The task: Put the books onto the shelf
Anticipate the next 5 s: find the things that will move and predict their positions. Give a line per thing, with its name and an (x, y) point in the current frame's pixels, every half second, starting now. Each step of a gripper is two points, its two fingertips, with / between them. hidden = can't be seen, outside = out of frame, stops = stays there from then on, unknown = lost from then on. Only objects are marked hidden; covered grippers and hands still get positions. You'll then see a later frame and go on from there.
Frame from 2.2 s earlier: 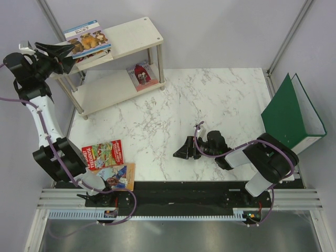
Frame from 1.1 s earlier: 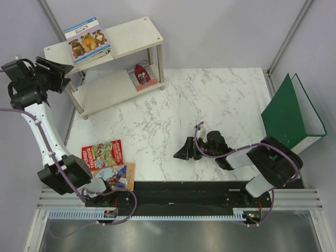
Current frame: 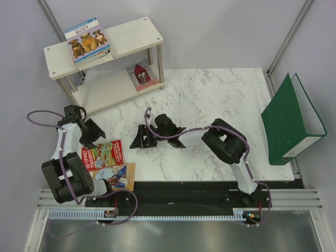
red Treehouse book: (103, 155) (102, 155) (100, 154) (106, 150) (126, 148) (133, 150) (133, 151) (131, 150) (130, 150) (138, 144) (147, 130)
robot's left gripper: (97, 146)/(105, 138) (95, 154)/(104, 148) (95, 153)/(105, 147) (106, 149)/(117, 145) (127, 149)/(138, 148) (134, 146)/(147, 143) (112, 155)/(122, 146) (119, 158)/(128, 148) (120, 158)/(129, 147) (119, 156)/(129, 145) (129, 142)/(135, 133)
robot's right gripper: (131, 147)/(140, 147) (118, 156)/(124, 156) (114, 158)/(118, 158) (120, 155)/(123, 155) (141, 139)/(145, 139) (150, 136)/(164, 135) (145, 140)/(156, 140) (138, 144)/(145, 145) (132, 144)/(137, 145) (137, 146)/(137, 146) (158, 120)/(158, 120)

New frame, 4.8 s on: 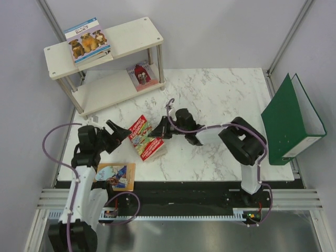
red Treehouse book: (145, 138) (149, 122) (152, 115) (153, 111) (133, 62) (111, 16) (91, 12) (83, 23) (84, 31) (86, 36) (84, 39)
robot's left gripper: (121, 142)/(130, 132) (143, 139)/(148, 133) (150, 133)/(153, 130) (150, 128)/(151, 127) (150, 103)/(152, 102) (106, 31)/(107, 30) (85, 30)/(84, 28) (82, 39)/(81, 37) (82, 46)/(81, 44) (82, 48)/(80, 41) (79, 52)/(73, 34)
robot's right gripper: (150, 135)/(150, 135) (156, 117)/(156, 117) (159, 115)/(159, 115) (162, 113)/(162, 113) (165, 114)/(172, 116) (178, 148)/(190, 148) (177, 153)/(189, 152) (175, 154)/(187, 152) (173, 154)/(184, 153) stops

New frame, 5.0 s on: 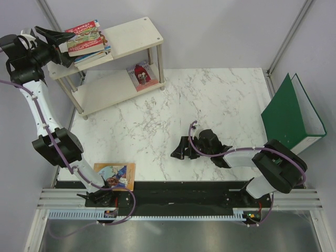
red Treehouse book: (85, 38) (82, 42) (79, 45) (76, 47) (76, 48) (77, 46) (78, 43) (79, 41) (81, 39) (83, 38) (83, 38)
robot's left gripper: (79, 51)/(74, 34) (77, 58)/(74, 39) (74, 61)/(76, 44) (72, 74)/(76, 57) (68, 76)/(73, 59) (66, 67)/(68, 60) (66, 63)/(67, 59) (65, 56)/(66, 52) (76, 54)/(77, 49) (67, 55)/(69, 46) (65, 53)/(67, 38)
robot's right gripper: (171, 154)/(182, 153) (171, 155)/(182, 153) (170, 155)/(181, 154) (169, 155)/(179, 154) (168, 155)/(178, 154) (167, 155)/(177, 154) stops

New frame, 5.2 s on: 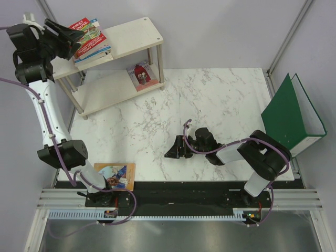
robot's left gripper: (79, 43)/(83, 32) (69, 48)/(75, 35) (73, 55)/(76, 44) (83, 56)/(87, 46) (83, 57)/(87, 49) (104, 30)/(104, 30) (128, 43)/(128, 43) (122, 36)/(122, 36) (115, 37)/(115, 37) (107, 42)/(107, 42) (98, 38)/(102, 34)

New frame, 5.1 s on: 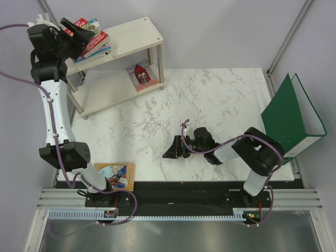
robot's left gripper: (85, 45)/(93, 33) (61, 53)/(63, 34) (57, 48)/(56, 31) (66, 48)/(66, 31) (64, 48)/(65, 33) (66, 45)/(67, 34) (68, 38)/(68, 35) (76, 36)/(77, 33) (109, 28)/(110, 28) (114, 29)/(115, 29) (113, 32)/(114, 32)

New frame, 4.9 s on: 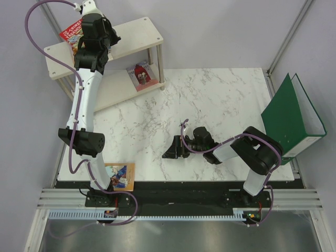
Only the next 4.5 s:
robot's left gripper: (113, 32)/(114, 31) (112, 39)/(113, 38) (104, 37)/(105, 37) (102, 37)/(103, 36) (101, 38)/(101, 38) (103, 45)/(108, 43) (99, 47)/(106, 43) (73, 56)/(84, 47) (75, 58)/(78, 47) (76, 59)/(79, 48)

